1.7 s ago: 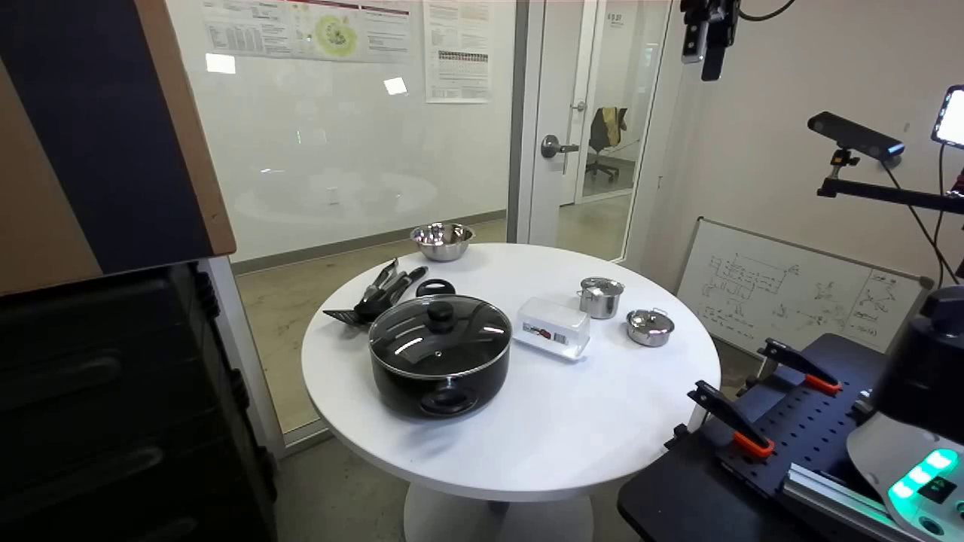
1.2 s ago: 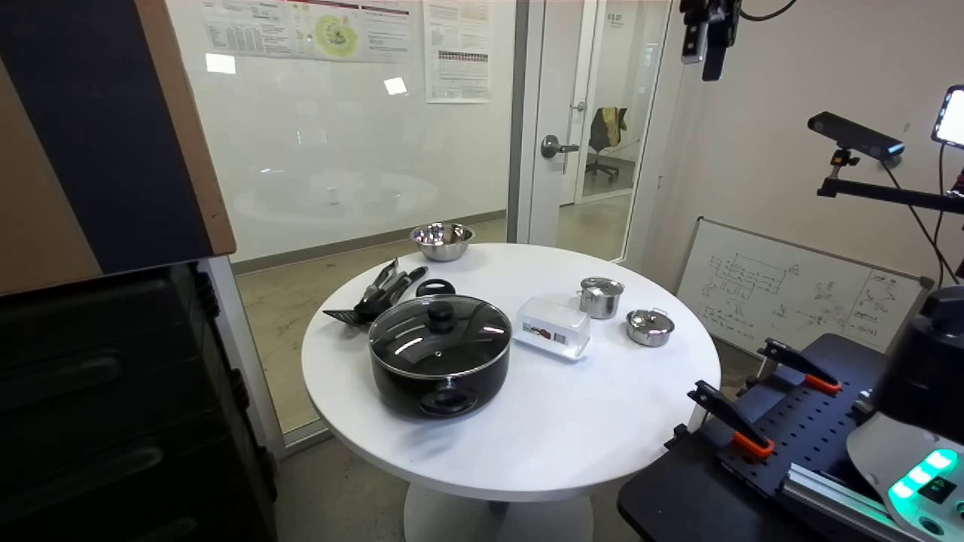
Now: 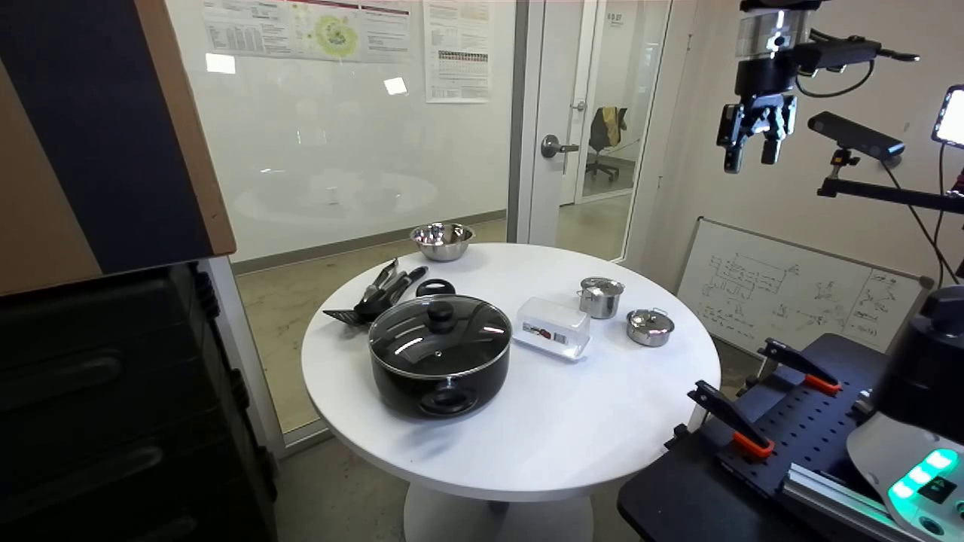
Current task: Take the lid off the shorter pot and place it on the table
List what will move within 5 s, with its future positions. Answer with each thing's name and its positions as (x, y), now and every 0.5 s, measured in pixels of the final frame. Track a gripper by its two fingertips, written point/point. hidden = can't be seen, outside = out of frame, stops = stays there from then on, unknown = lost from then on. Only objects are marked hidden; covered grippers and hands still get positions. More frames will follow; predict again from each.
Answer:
gripper: (767, 163)/(733, 173) (763, 182)/(729, 192) (727, 203)/(696, 214) (725, 241)/(696, 256) (722, 254)/(693, 270) (717, 261)/(689, 277) (691, 276)/(663, 293) (679, 297)/(650, 311) (668, 298)/(639, 311) (659, 304)/(631, 316) (658, 306)/(630, 318)

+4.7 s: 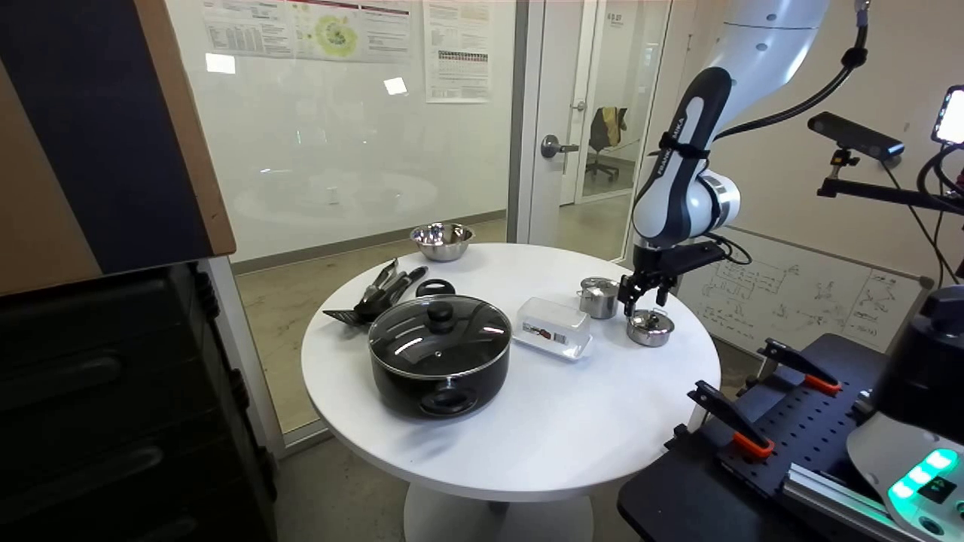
small steel pot lid: (651, 321) (651, 321) (651, 321) (650, 322) (649, 323) (648, 328) (647, 333) (649, 343) (648, 354) (641, 360) (637, 362)
gripper: (658, 305)/(630, 317) (658, 307)/(629, 318) (659, 312)/(632, 322) (654, 315)/(641, 319) (650, 316)/(644, 318) (648, 309)/(642, 311) (645, 311)/(640, 313) (648, 338)/(644, 342) (643, 343)/(640, 348) (638, 353)/(635, 358) (636, 345)/(627, 359)

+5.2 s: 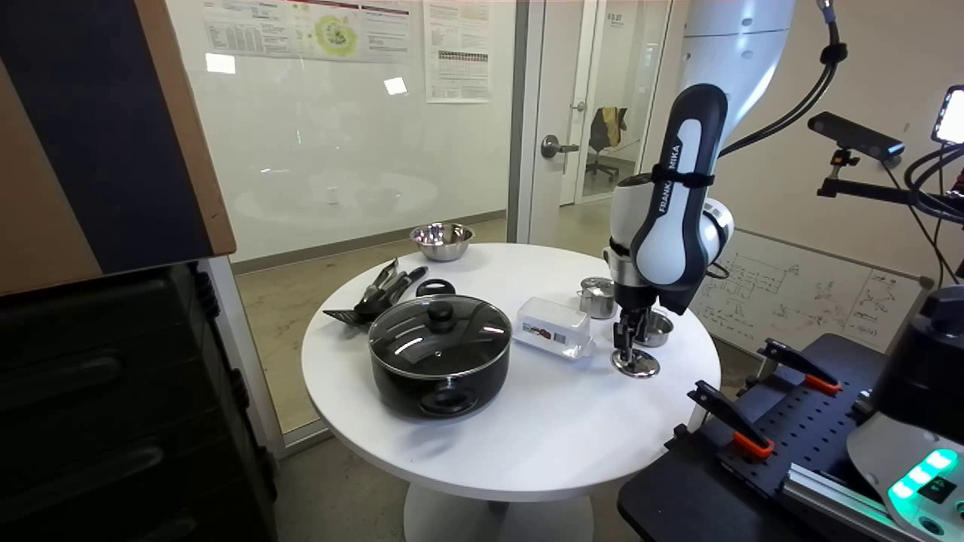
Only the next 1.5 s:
gripper: (637, 341)/(625, 360) (634, 335)/(618, 359) (635, 309)/(618, 331) (644, 274)/(623, 293)

